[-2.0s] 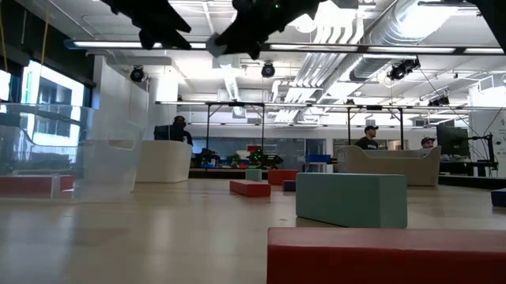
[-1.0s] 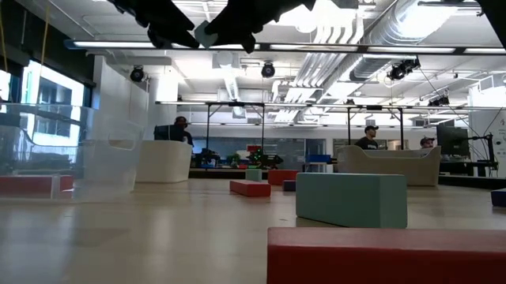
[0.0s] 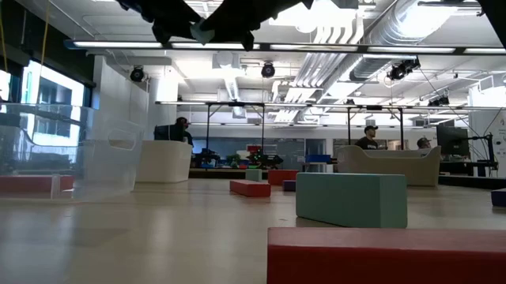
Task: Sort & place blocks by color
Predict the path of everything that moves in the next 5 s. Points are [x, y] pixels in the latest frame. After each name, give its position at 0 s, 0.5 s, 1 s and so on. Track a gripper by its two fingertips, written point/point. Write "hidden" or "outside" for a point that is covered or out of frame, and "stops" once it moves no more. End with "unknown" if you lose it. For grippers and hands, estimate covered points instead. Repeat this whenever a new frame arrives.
green block: [202, 31] [205, 37] [206, 37] [206, 38] [206, 41] [206, 44] [185, 77] [165, 118] [161, 140] hidden hidden
robot's left gripper: [201, 35]/[201, 27] [205, 40]/[204, 37] [204, 40]/[204, 37] [204, 40]/[204, 39] [204, 39]/[204, 39] [201, 46]/[201, 46] [180, 76]/[180, 76] [162, 114]/[162, 114] [160, 139]/[160, 139] [155, 154]/[155, 154] [153, 155]/[157, 155]
robot's right gripper: [202, 30]/[204, 37] [204, 33]/[206, 40] [206, 34]/[207, 42] [206, 33]/[207, 41] [205, 30]/[207, 42] [210, 42]/[213, 52] [229, 66]/[233, 74] [235, 71]/[238, 79] [238, 74]/[241, 81] [242, 77]/[245, 85] [261, 81]/[264, 92]

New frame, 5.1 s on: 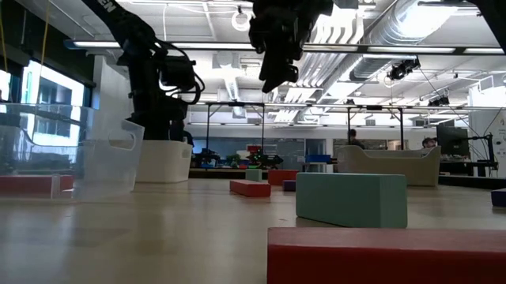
dark blue block: [301, 186] [301, 186] [301, 186] [301, 186] [301, 186] [301, 186] [299, 182] [296, 176] [292, 170] [298, 145] [307, 116]
robot's left gripper: [153, 155]/[158, 155] [159, 130]/[164, 129] [164, 83]/[168, 80] [166, 57]/[168, 50] [166, 51]/[166, 43] stops
robot's right gripper: [262, 80]/[265, 92] [272, 76]/[274, 89] [288, 83]/[289, 92] [295, 91]/[293, 100] [294, 132]/[291, 135] [299, 175]/[296, 172] [296, 184]/[295, 180] [303, 193]/[303, 191] [290, 179]/[291, 179] [278, 143]/[279, 142] [291, 118]/[292, 116]

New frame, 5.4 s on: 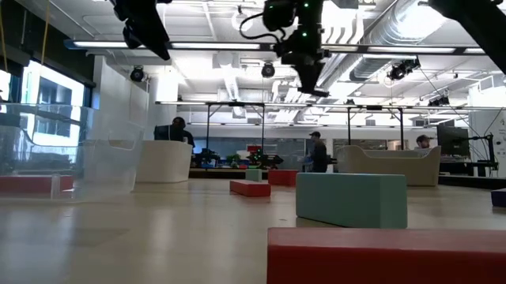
dark blue block: [313, 92] [334, 87] [350, 106] [373, 141] hidden hidden hidden hidden hidden hidden hidden
robot's left gripper: [168, 53]/[170, 46] [176, 48]/[177, 41] [176, 50]/[178, 44] [178, 50]/[181, 43] [193, 35]/[196, 28] [197, 30]/[200, 23] [197, 30]/[200, 24] [197, 30]/[199, 25] [199, 30]/[199, 23] [213, 51]/[210, 47] [229, 83]/[216, 84]
robot's right gripper: [308, 93]/[310, 92] [328, 89]/[331, 88] [343, 108]/[346, 107] [364, 141]/[368, 140] [376, 165]/[379, 164] [375, 168]/[380, 168] [372, 167]/[379, 166] [370, 156]/[379, 156] [357, 131]/[368, 132] [330, 105]/[343, 108] [325, 101]/[338, 103]

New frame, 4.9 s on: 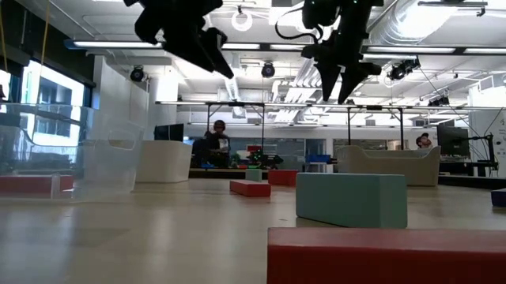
red block: [250, 188] [250, 188] [250, 188] [250, 188] [250, 188] [250, 188] [249, 188] [249, 187] [232, 158] [205, 110] [179, 62]
robot's left gripper: [226, 77]/[216, 77] [244, 102]/[227, 107] [251, 148]/[230, 156] [259, 158]/[238, 168] [259, 161]/[238, 170] [253, 183]/[231, 191] [240, 193]/[229, 196] [235, 195]/[234, 195] [239, 165]/[239, 165] [233, 96]/[233, 96] [178, 65]/[178, 65]

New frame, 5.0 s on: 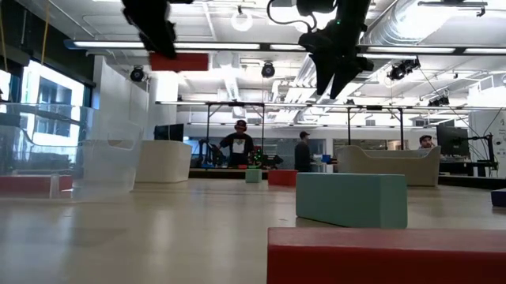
red block: [179, 62] [120, 77] [68, 107] [37, 130] [35, 140] [34, 150] [36, 171] [38, 186] stops
robot's left gripper: [178, 65]/[178, 65] [124, 81]/[124, 81] [73, 112]/[73, 112] [57, 146]/[57, 146] [54, 156]/[54, 156] [58, 156]/[53, 156] [60, 156]/[50, 156] [76, 138]/[68, 136] [101, 98]/[96, 92] [120, 57]/[116, 46] [143, 18]/[138, 5]
robot's right gripper: [320, 96]/[331, 99] [320, 95]/[331, 99] [319, 92]/[330, 98] [318, 84]/[331, 92] [332, 62]/[346, 75] [369, 29]/[392, 46] outside/[471, 5] outside outside outside outside

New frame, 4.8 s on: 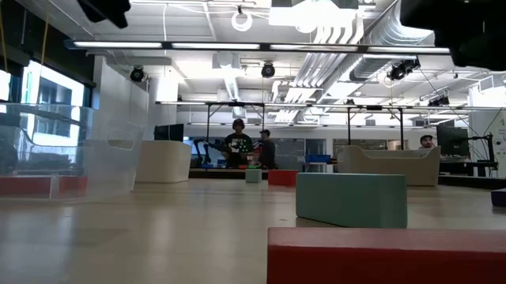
dark blue block: hidden hidden hidden [436, 146] [312, 105] [261, 89] [259, 89] [266, 92] [307, 107] [339, 119] hidden
robot's left gripper: [134, 25]/[130, 12] [151, 24]/[147, 12] [166, 38]/[165, 29] [175, 52]/[176, 45] [178, 63]/[181, 57] [178, 70]/[182, 64] [191, 62]/[195, 55] [193, 60]/[197, 54] [195, 58]/[198, 52] [197, 57]/[201, 50] [204, 50]/[207, 44]
robot's right gripper: outside outside outside [415, 131]/[439, 138] [283, 98]/[296, 103] [250, 96]/[258, 98] [239, 93]/[244, 94] [276, 98]/[279, 96] [318, 111]/[320, 109] [350, 125]/[353, 123] [360, 153]/[364, 152]

